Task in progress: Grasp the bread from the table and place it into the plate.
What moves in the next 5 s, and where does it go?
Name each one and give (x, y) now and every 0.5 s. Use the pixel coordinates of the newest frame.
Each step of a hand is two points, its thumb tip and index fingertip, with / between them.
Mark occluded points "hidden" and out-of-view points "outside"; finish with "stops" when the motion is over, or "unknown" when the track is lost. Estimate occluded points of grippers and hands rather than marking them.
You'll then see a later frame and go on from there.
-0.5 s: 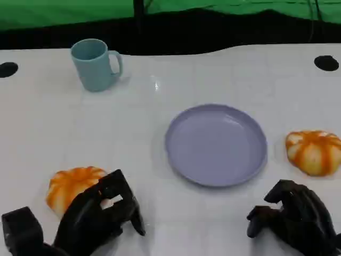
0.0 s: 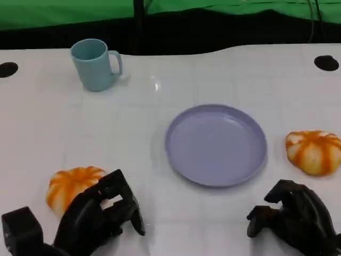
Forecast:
orange-striped bread bun: (78, 193) (78, 193) (78, 193) (78, 193) (78, 193) (78, 193) (78, 193) (77, 191) (77, 187) (77, 184) (76, 177)
left robot hand: (143, 234)/(136, 208) (140, 222)/(141, 193) (136, 211)/(145, 177) (120, 215)/(132, 167) (103, 219)/(119, 156) (92, 226)/(110, 162) (87, 221)/(105, 166) (87, 215)/(102, 167) (91, 207)/(101, 165) (94, 198)/(100, 164) (94, 190)/(97, 160)

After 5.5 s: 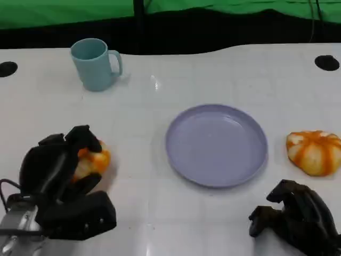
orange-striped bread bun: (82, 162) (102, 143) (139, 126) (162, 127) (186, 127) (204, 131) (202, 145) stops
left robot hand: (100, 177)/(99, 149) (119, 162)/(117, 133) (155, 144)/(152, 115) (175, 145)/(180, 116) (196, 147)/(208, 118) (213, 149)/(231, 115) (215, 151)/(235, 101) (212, 150)/(230, 97) (203, 159)/(218, 99) (184, 161)/(197, 132) (163, 190)/(162, 164)
right robot hand: (253, 235)/(268, 199) (253, 236)/(269, 200) (253, 236)/(268, 200) (253, 237)/(268, 201) (253, 238)/(268, 202) (252, 239)/(268, 202) (252, 239)/(268, 203) (252, 241)/(268, 204) (252, 243)/(267, 207) (251, 243)/(265, 207) (250, 243)/(264, 206)

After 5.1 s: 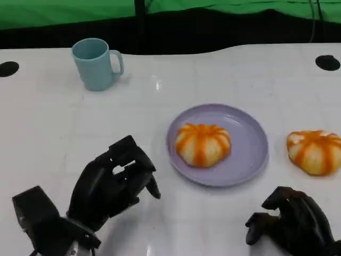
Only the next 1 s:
left robot hand: (159, 197)/(154, 170) (153, 216)/(142, 185) (149, 232)/(132, 197)

